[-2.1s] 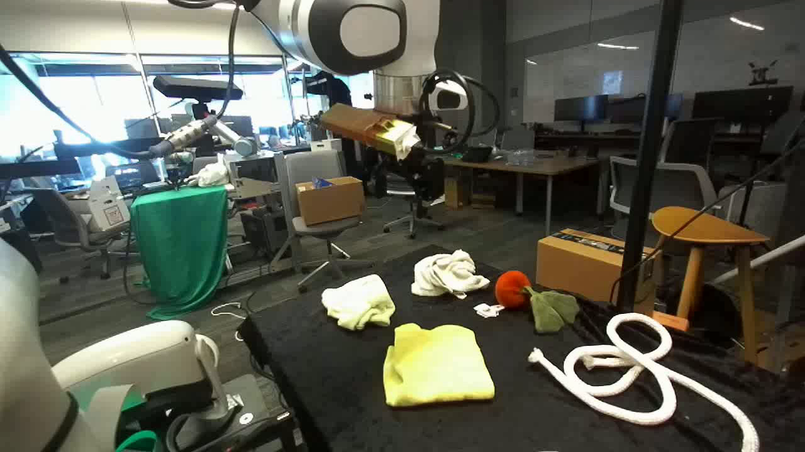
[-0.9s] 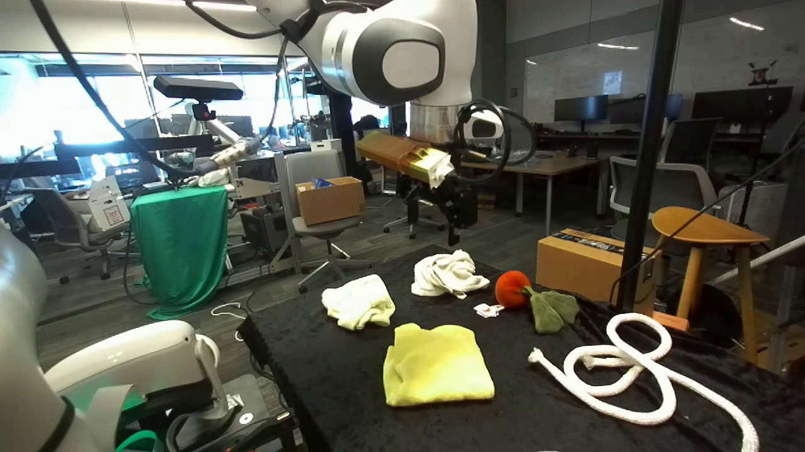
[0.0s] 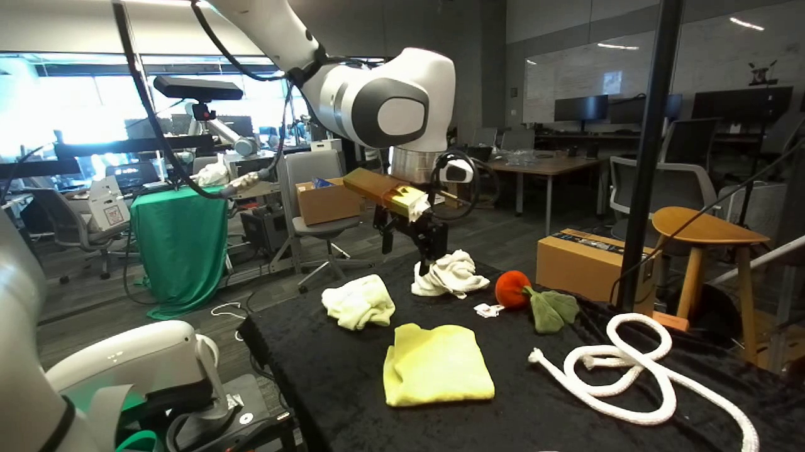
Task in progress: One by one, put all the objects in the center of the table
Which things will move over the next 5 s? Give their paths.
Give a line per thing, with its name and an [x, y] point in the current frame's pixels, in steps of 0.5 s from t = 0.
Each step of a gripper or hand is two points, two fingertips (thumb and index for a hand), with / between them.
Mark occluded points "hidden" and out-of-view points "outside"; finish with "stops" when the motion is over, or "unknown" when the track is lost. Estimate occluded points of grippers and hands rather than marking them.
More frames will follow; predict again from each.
pale yellow crumpled cloth: [358, 303] [358, 303] [358, 303] [357, 303] [355, 302] [357, 303] [361, 302] [377, 281] [393, 260] [418, 255] [427, 289]
human hand: outside outside [50, 316]/[45, 326] [56, 317]/[51, 329] [58, 318]/[54, 329] [57, 318]/[54, 330] [60, 322]/[56, 333] [59, 326]/[55, 337] [58, 329]/[53, 342] stops
gripper: [423, 273]/[388, 254] [407, 279]/[374, 263] [409, 287]/[378, 274] [398, 310]/[368, 295] [388, 305]/[361, 290] [379, 304]/[365, 295] [375, 298]/[373, 297] [372, 261]/[369, 260] [384, 227]/[381, 226] [412, 216]/[409, 214] [422, 254]/[418, 251]

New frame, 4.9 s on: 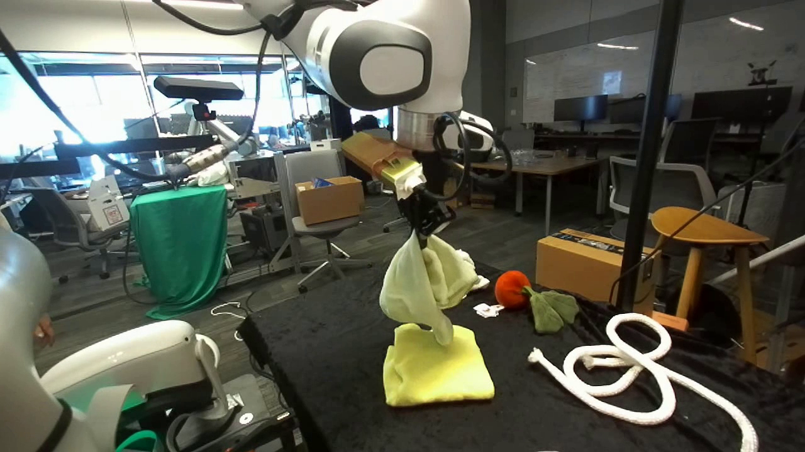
pale yellow crumpled cloth: [426, 282] [432, 334] stops
human hand: [53, 333]/[49, 347] [58, 330]/[53, 343] [64, 329]/[62, 341] [72, 331]/[69, 342] [79, 332]/[77, 345] [86, 331]/[84, 343] [93, 328]/[90, 340] [94, 328]/[91, 339] [93, 328]/[90, 339] [91, 329]/[88, 340] [90, 332]/[86, 344]
gripper: [421, 248]/[418, 246] [428, 270]/[410, 254] [457, 257]/[426, 232] [543, 247]/[503, 228] [641, 266]/[586, 250] [671, 293]/[612, 274] [692, 346]/[631, 318] [674, 361]/[616, 330] [664, 364]/[607, 335] [696, 381]/[629, 353] [708, 372]/[637, 348]

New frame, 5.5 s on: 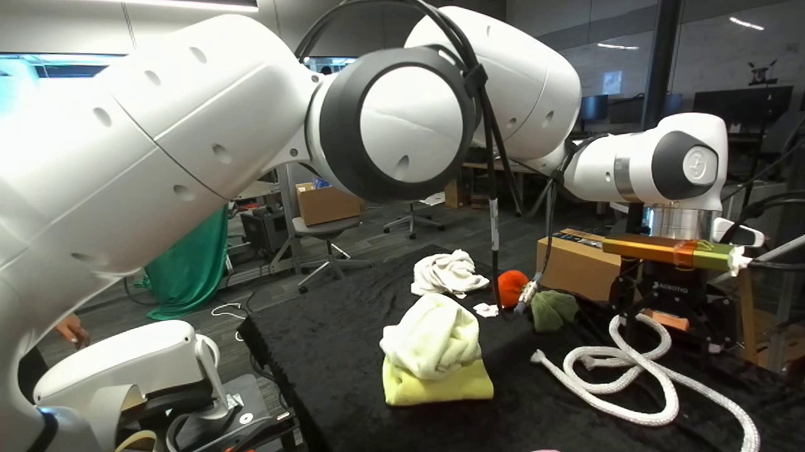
white rope: [621, 370] [620, 370] [620, 369] [618, 369] [615, 368] [612, 363] [608, 357] [600, 338] [562, 299] [500, 248] [450, 234]
gripper: [705, 368]/[634, 345] [658, 358]/[599, 332] [658, 362]/[598, 336] [657, 367]/[596, 342] [645, 368]/[602, 349] [625, 363]/[616, 359] [626, 350]/[618, 347] [611, 297]/[604, 295] [556, 244]/[549, 242] [496, 185]/[490, 184] [438, 149]/[432, 149]

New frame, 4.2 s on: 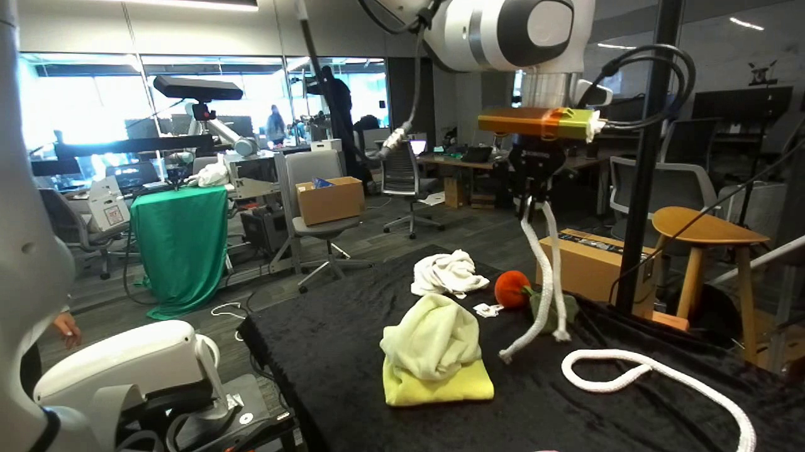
white rope: [541, 279] [473, 227] [437, 242] [403, 261] [403, 278] [414, 290] [422, 311] [431, 340] stops
human hand: [79, 334]/[77, 347] [79, 332]/[77, 345] [78, 328]/[75, 341] [77, 323]/[74, 336] [78, 322]/[74, 335] [77, 325]/[73, 337] [75, 327]/[71, 339] [71, 328]/[67, 340] [60, 328]/[56, 341] [52, 329]/[54, 343] [50, 334]/[63, 347]
gripper: [531, 221]/[525, 219] [473, 162]/[467, 162] [414, 154]/[408, 153] [375, 199]/[370, 198] [404, 235]/[399, 233] [418, 257]/[414, 254] [418, 275]/[412, 270] [429, 279]/[405, 260] [452, 248]/[417, 230] [489, 215]/[450, 206] [513, 230]/[475, 222]

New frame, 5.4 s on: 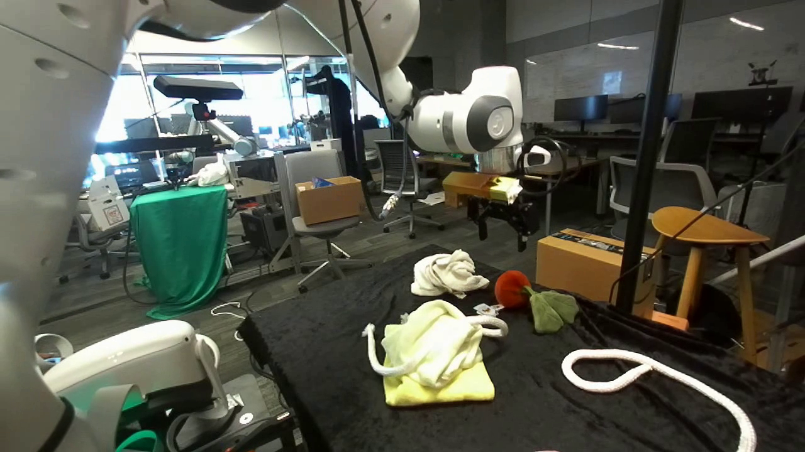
red plush radish with green leaves: [535, 301] [535, 301] [535, 301] [536, 302] [537, 302] [535, 300] [523, 294] [502, 292] [477, 297] [452, 302] [443, 308]
human hand: [48, 355]/[63, 360] outside outside outside outside outside outside outside outside [50, 338]/[49, 350] [52, 335]/[52, 348]
gripper: [522, 249]/[486, 240] [535, 269]/[499, 258] [525, 283]/[491, 272] [524, 291]/[490, 280] [527, 296]/[496, 285] [521, 294]/[508, 289] [509, 281]/[504, 280] [486, 275]/[481, 273] [448, 287]/[443, 285] [427, 307]/[422, 304] [423, 318]/[418, 315]

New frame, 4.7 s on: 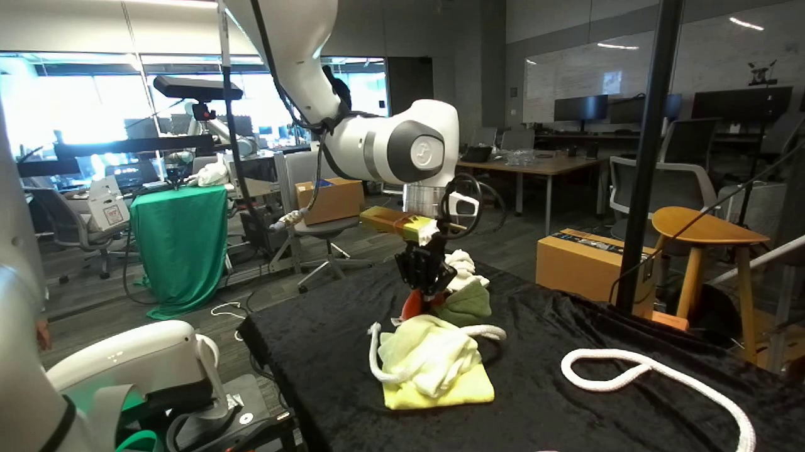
human hand: [50, 338]/[49, 350] [53, 334]/[53, 347] [53, 334]/[53, 348] [54, 335]/[53, 349] [55, 335]/[55, 348] [46, 336]/[46, 349] [49, 318]/[66, 326] [62, 305]/[93, 313] [67, 314]/[98, 322] [67, 320]/[96, 329] [67, 334]/[88, 343]
gripper: [425, 311]/[419, 308] [422, 326]/[418, 323] [423, 331]/[418, 328] [434, 328]/[415, 315] [447, 305]/[416, 288] [453, 288]/[420, 273] [451, 241]/[418, 233] [448, 241]/[418, 236] [459, 252]/[430, 250] [454, 263]/[426, 260] [448, 273]/[421, 269]

